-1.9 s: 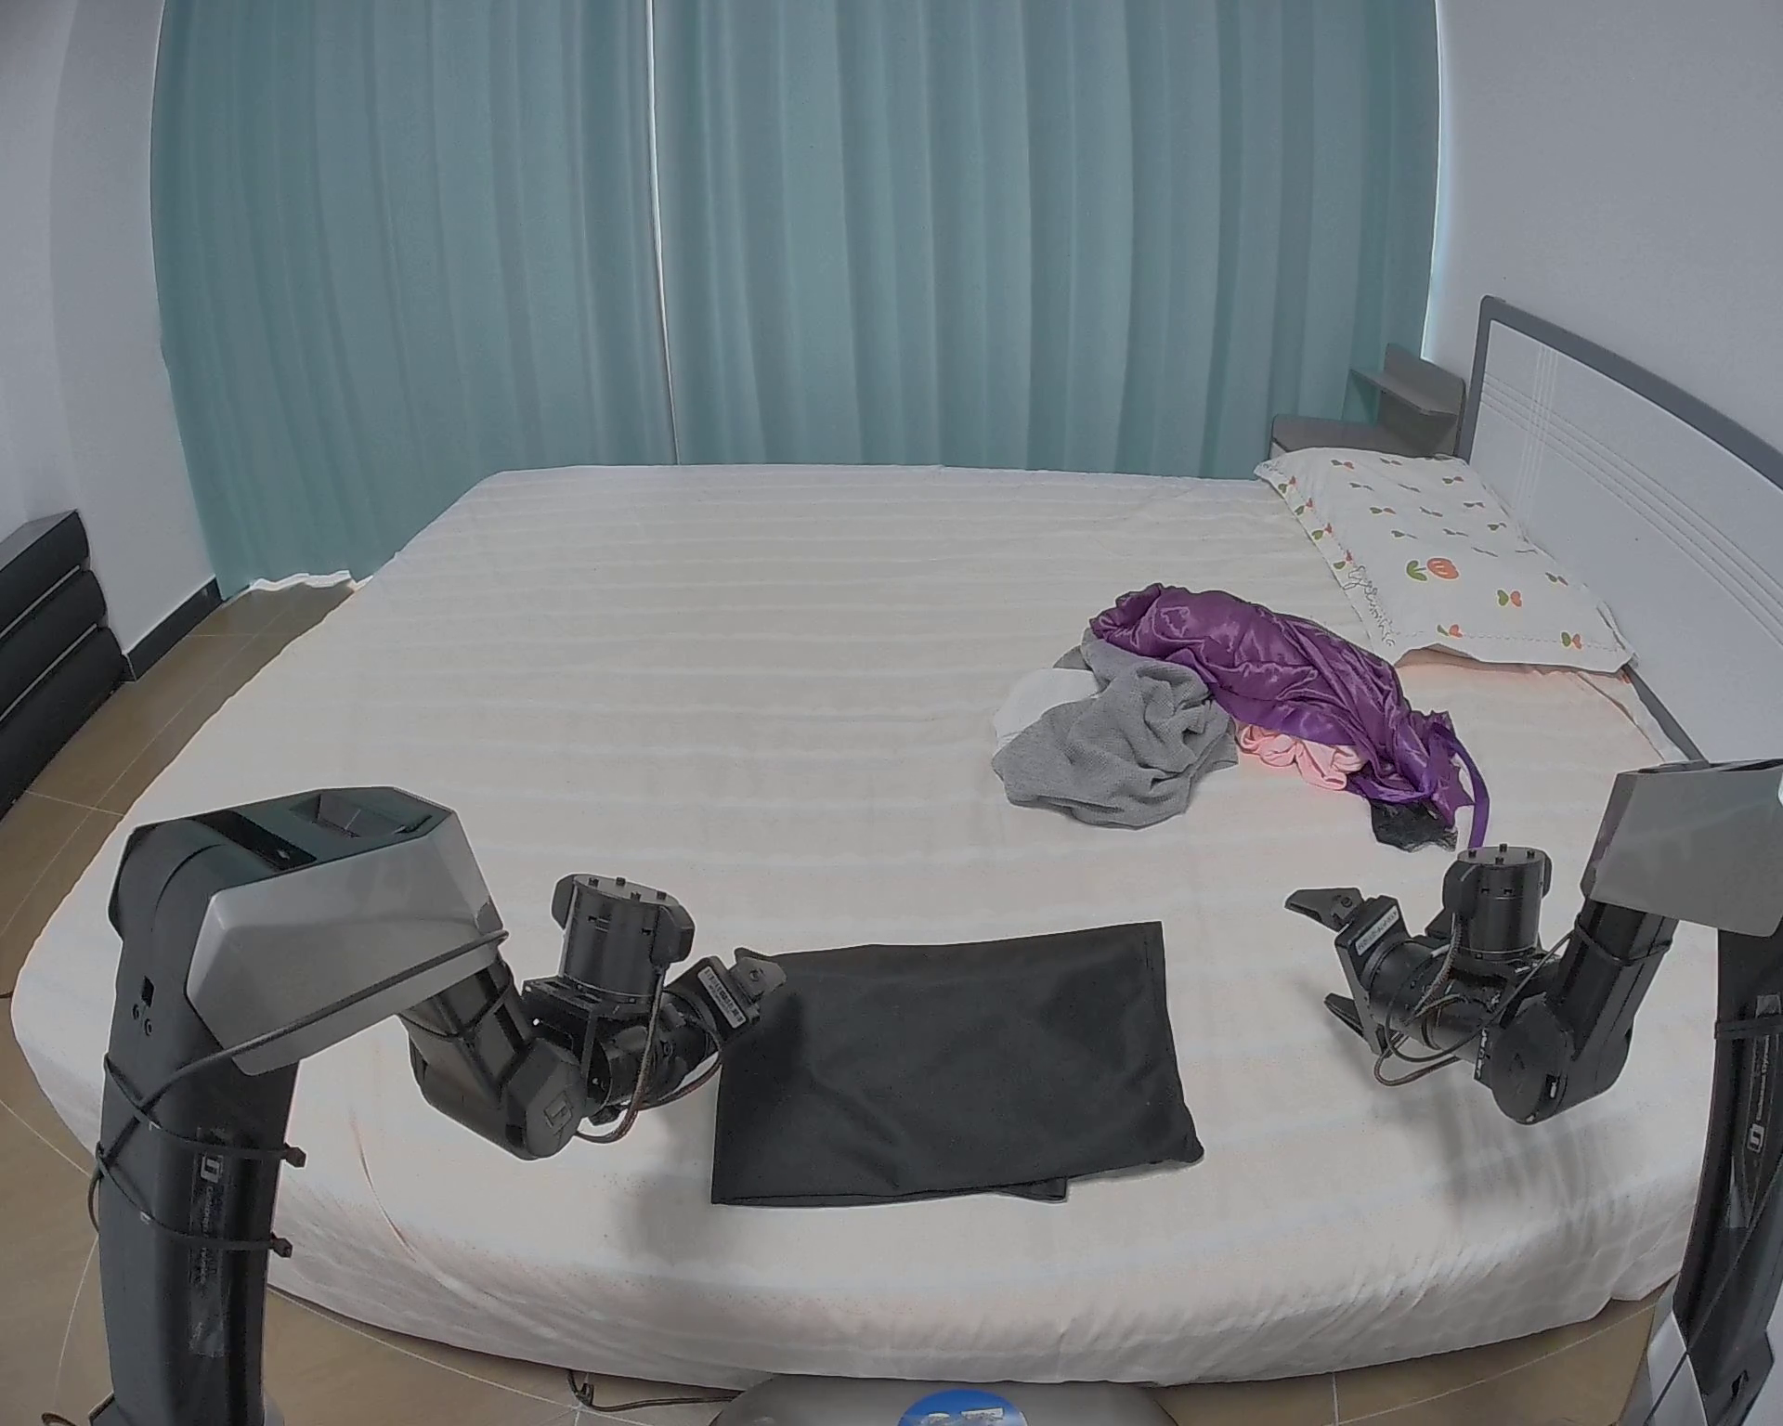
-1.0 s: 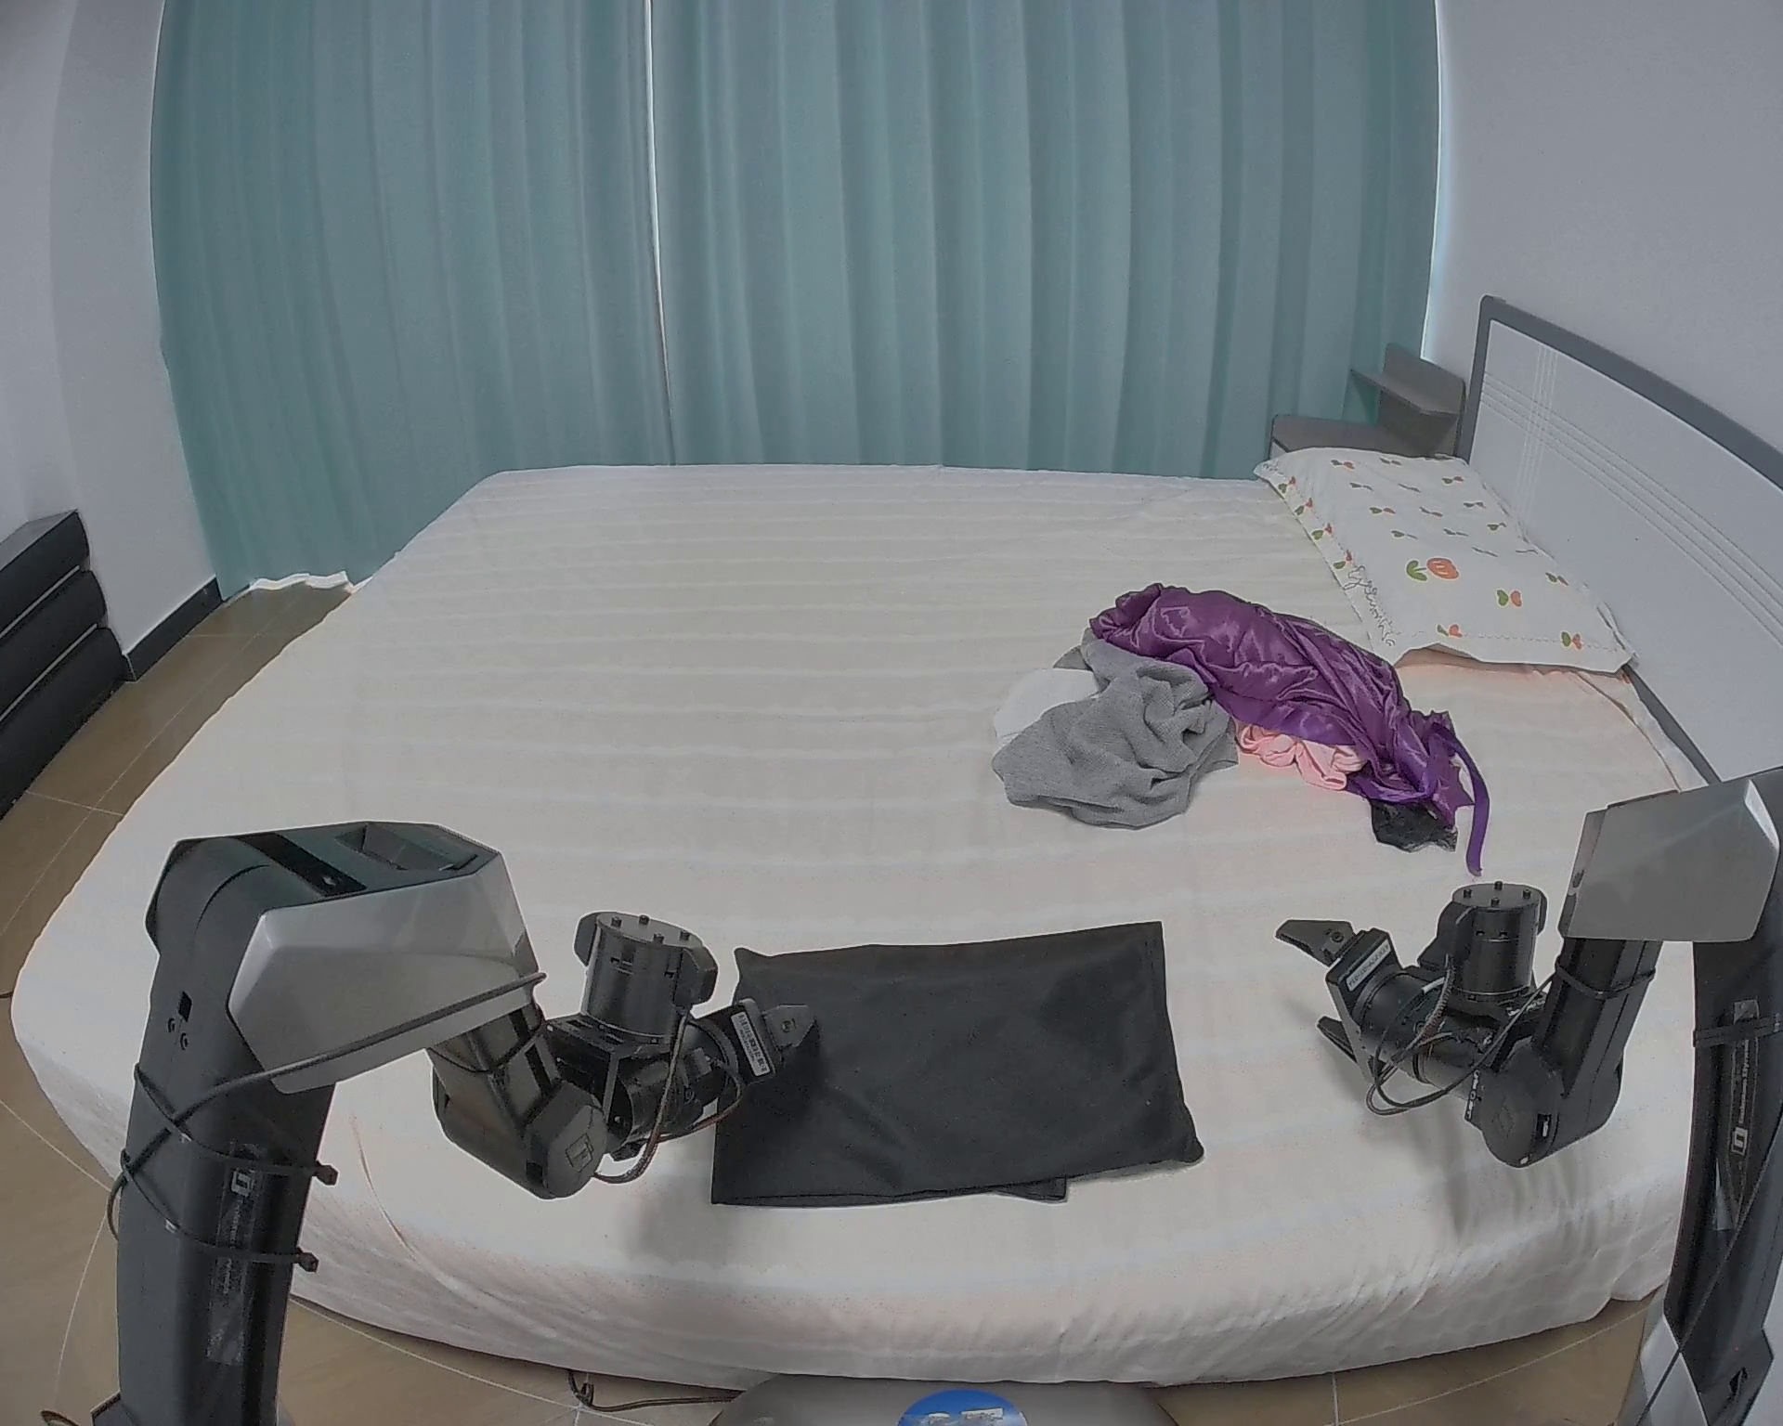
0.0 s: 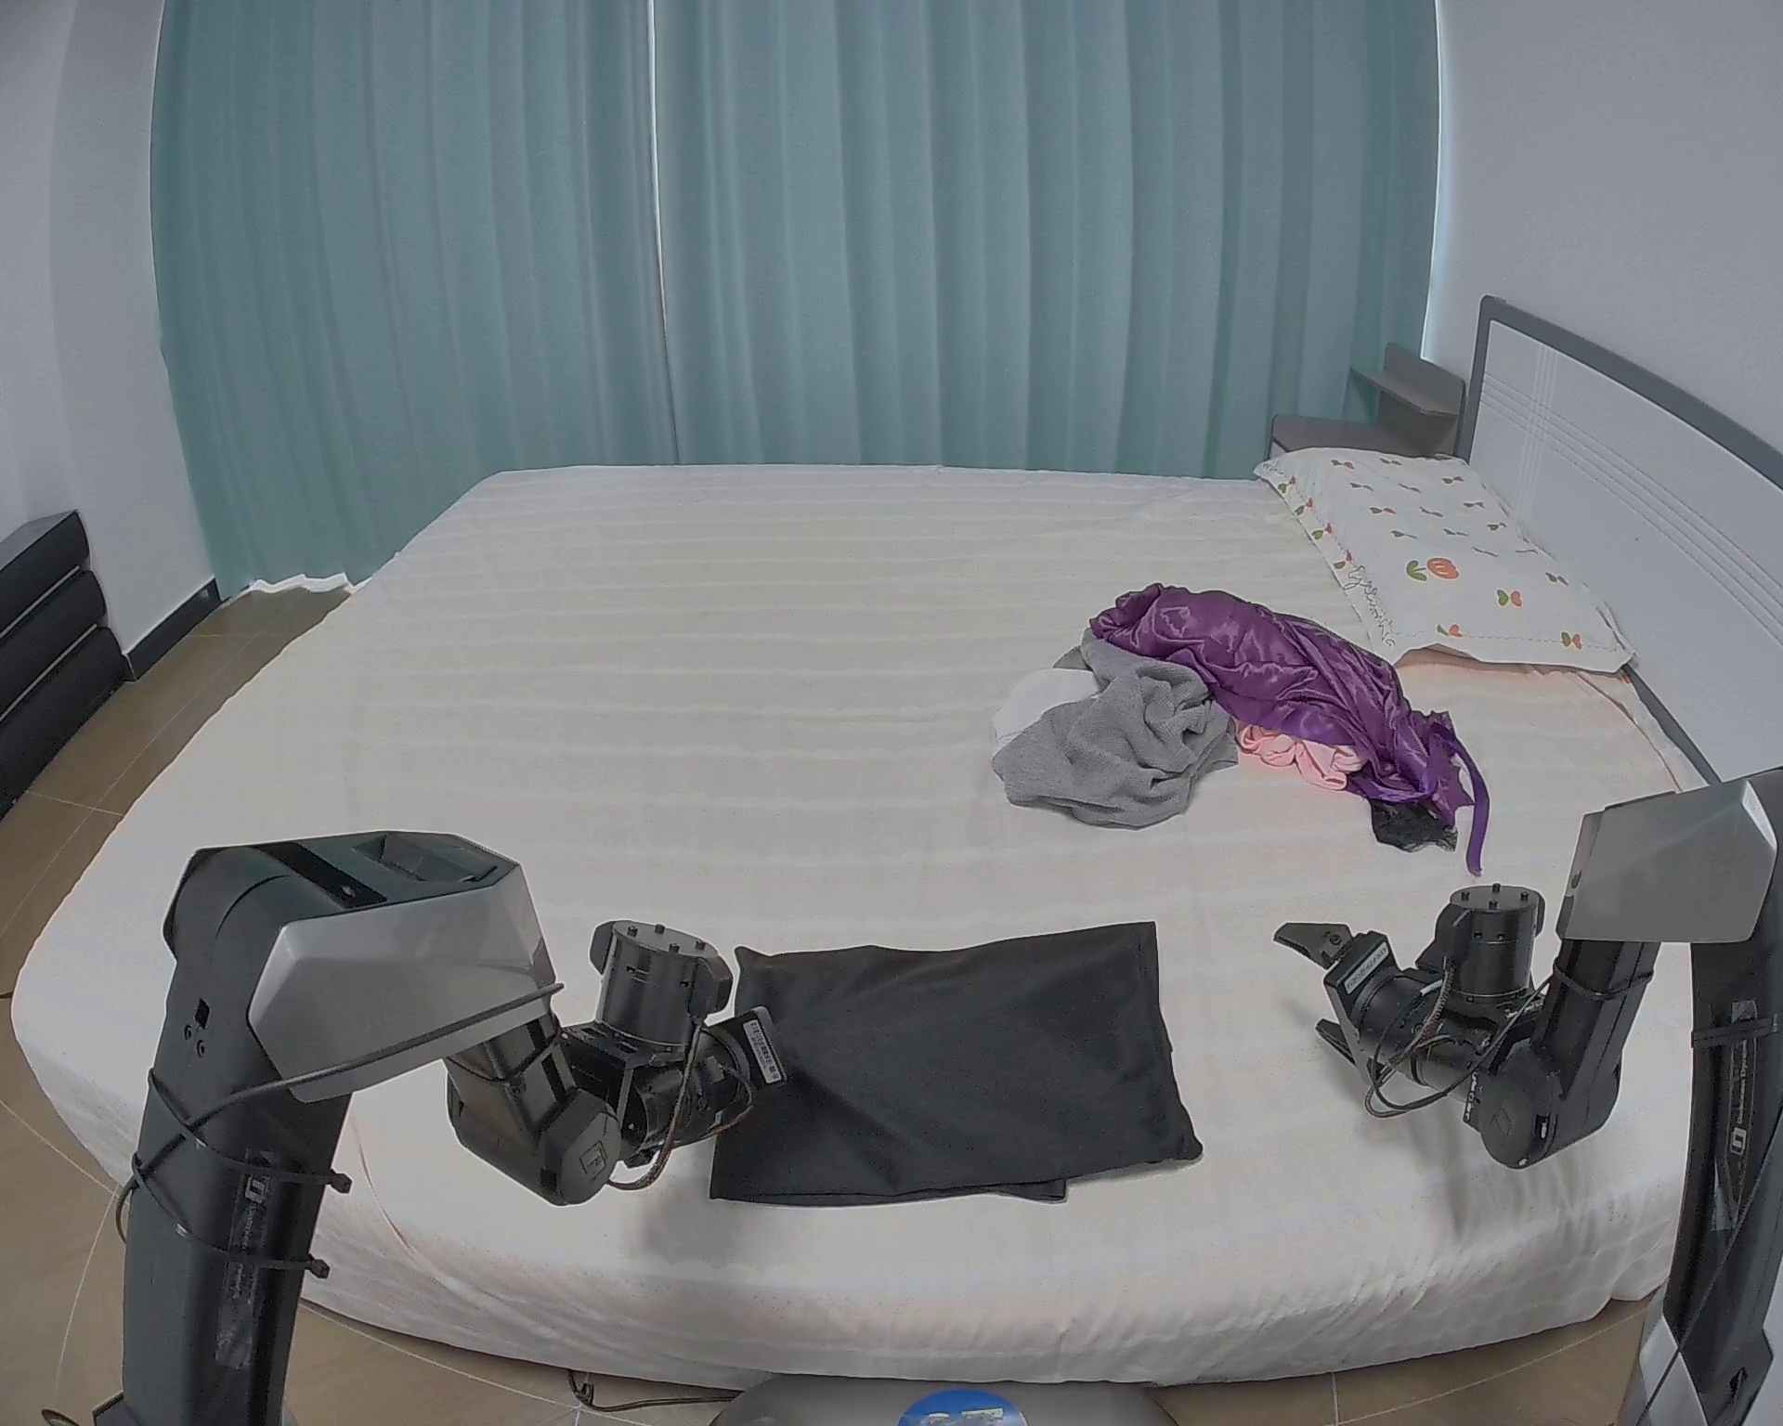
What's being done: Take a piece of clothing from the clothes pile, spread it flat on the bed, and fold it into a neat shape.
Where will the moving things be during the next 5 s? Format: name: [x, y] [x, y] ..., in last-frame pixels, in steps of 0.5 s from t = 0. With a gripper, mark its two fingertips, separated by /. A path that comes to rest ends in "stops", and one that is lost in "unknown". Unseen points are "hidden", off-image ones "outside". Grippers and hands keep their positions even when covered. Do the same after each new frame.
black folded garment: [947, 1069] [947, 1067] [939, 1067] [934, 1063] [927, 1060] [920, 1056] [914, 1050] [908, 1067] stops
robot's left gripper: [752, 1041]/[760, 1038] [747, 1025]/[755, 1022] [736, 1019]/[744, 1016] [723, 1011]/[731, 1008] [716, 1006]/[723, 1002] [707, 998]/[715, 994] [705, 992]/[712, 988] [705, 994]/[712, 990] [700, 1000]/[707, 996] [693, 1001]/[700, 997] [648, 1029]/[743, 974]

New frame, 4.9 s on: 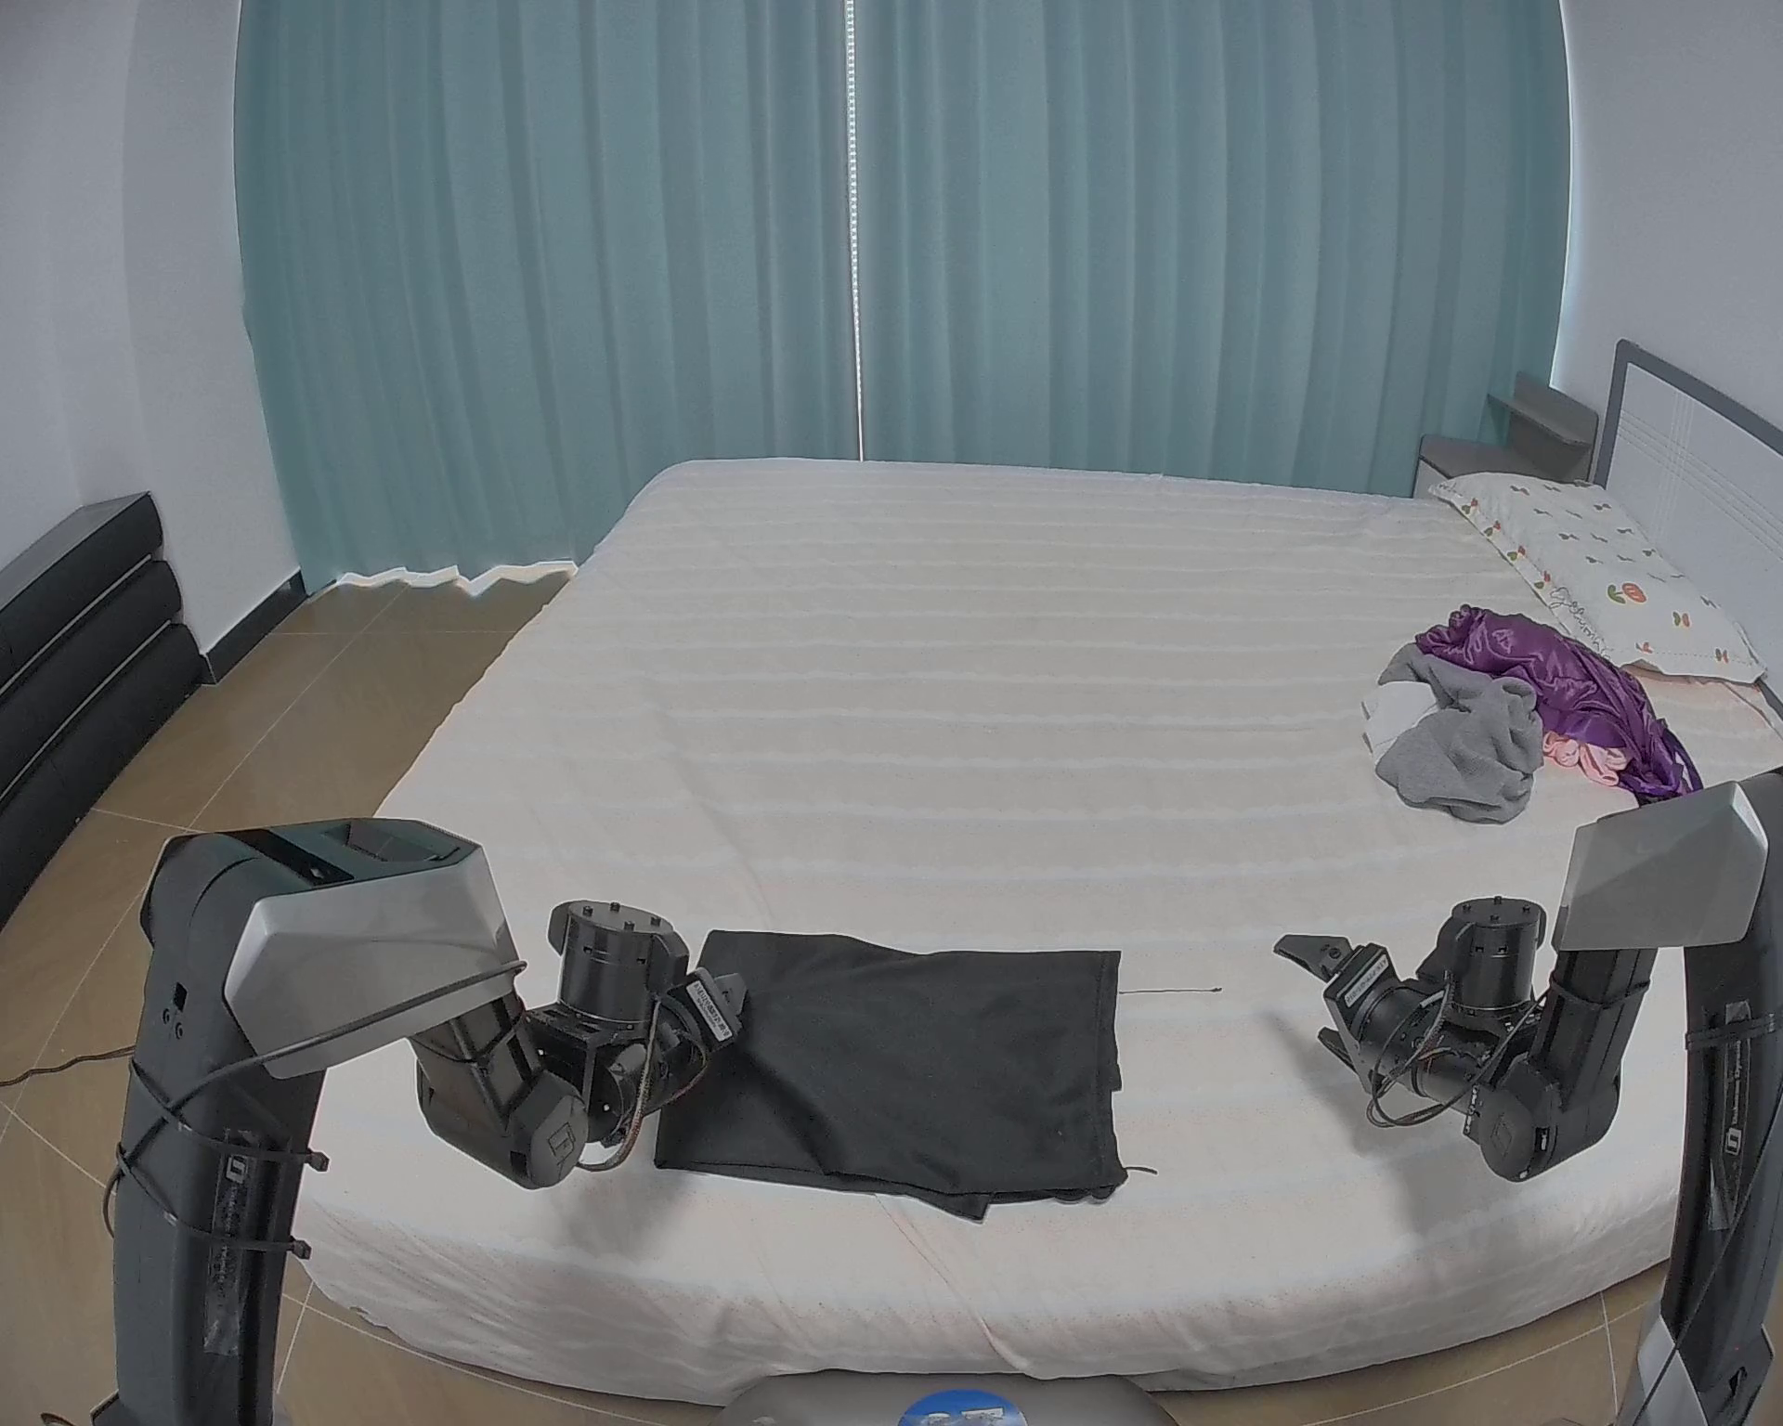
robot's left gripper: [658, 1023]/[733, 981] [663, 1018]/[746, 943] [601, 958]/[673, 863] [409, 845]/[473, 722] [130, 796]/[206, 693] outside/[6, 855] outside outside/[26, 1109] [63, 1165]/[187, 1235] [71, 1170]/[187, 1235] [79, 1182]/[195, 1242]
robot's right gripper: [1282, 947]/[1324, 1033] [1283, 947]/[1324, 1032] [1302, 936]/[1341, 1025] [1426, 779]/[1469, 866] [1623, 789]/[1676, 821] [1652, 1120]/[1726, 1076] [1743, 1129]/outside [1708, 1165]/outside [1655, 1226]/[1744, 1142] [1667, 1207]/[1769, 1129] [1667, 1207]/[1765, 1134]

